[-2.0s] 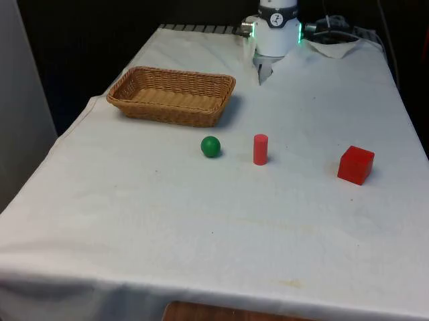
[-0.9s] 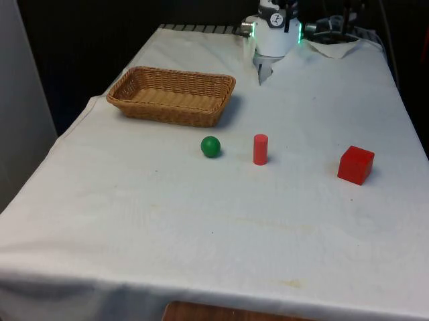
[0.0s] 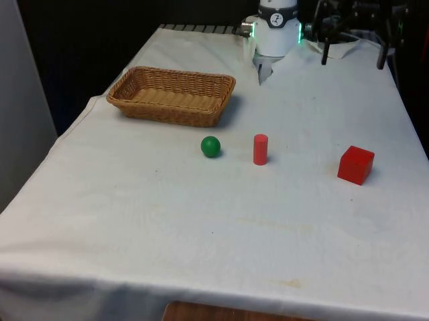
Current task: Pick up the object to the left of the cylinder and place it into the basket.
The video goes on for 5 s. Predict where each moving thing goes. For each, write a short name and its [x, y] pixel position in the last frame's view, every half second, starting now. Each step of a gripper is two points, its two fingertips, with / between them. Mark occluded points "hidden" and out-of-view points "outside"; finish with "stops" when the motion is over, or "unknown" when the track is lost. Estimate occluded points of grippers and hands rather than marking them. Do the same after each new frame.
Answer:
red cube: [356, 165] [356, 165] [356, 165] [356, 165] [356, 165] [356, 165] [361, 167] [358, 163] [347, 146] [329, 129] [317, 109]
black two-finger gripper: [323, 64]/[379, 69] [332, 86]/[387, 90] [340, 108]/[395, 110] [342, 130]/[396, 134] [342, 150]/[395, 156] [337, 161]/[387, 169] [344, 168]/[375, 173] [342, 165]/[373, 170] [331, 148]/[361, 153] [314, 131]/[343, 135] [301, 111]/[331, 116]

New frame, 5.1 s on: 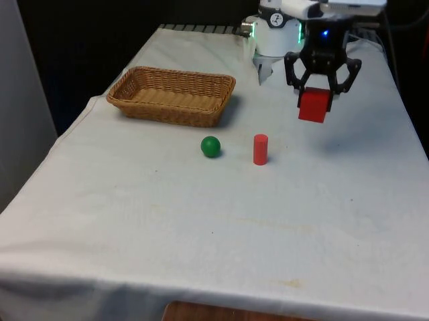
red cube: [314, 105] [300, 87] [282, 76] [265, 72] [249, 72] [233, 69] [220, 67] [207, 66] [196, 66] [190, 67] [183, 74]
black two-finger gripper: [299, 107]/[328, 112] [285, 90]/[314, 93] [268, 79]/[297, 81] [251, 75]/[280, 77] [235, 74]/[263, 77] [220, 72]/[247, 75] [207, 70]/[233, 72] [195, 68]/[221, 71] [184, 68]/[208, 70] [179, 70]/[203, 72] [171, 76]/[194, 78]

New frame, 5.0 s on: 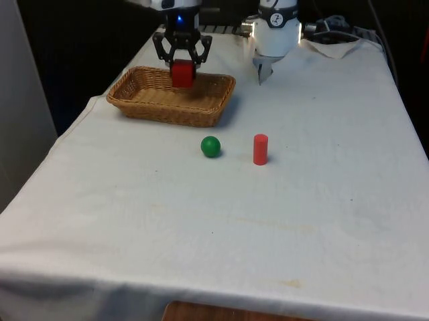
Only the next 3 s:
red cube: [183, 74] [181, 80] [184, 86] [189, 90] stops
black two-finger gripper: [171, 76]/[194, 78] [169, 83]/[192, 85] [171, 88]/[197, 89] [168, 89]/[204, 91] [165, 88]/[202, 89] [163, 81]/[201, 82] [164, 76]/[203, 74]

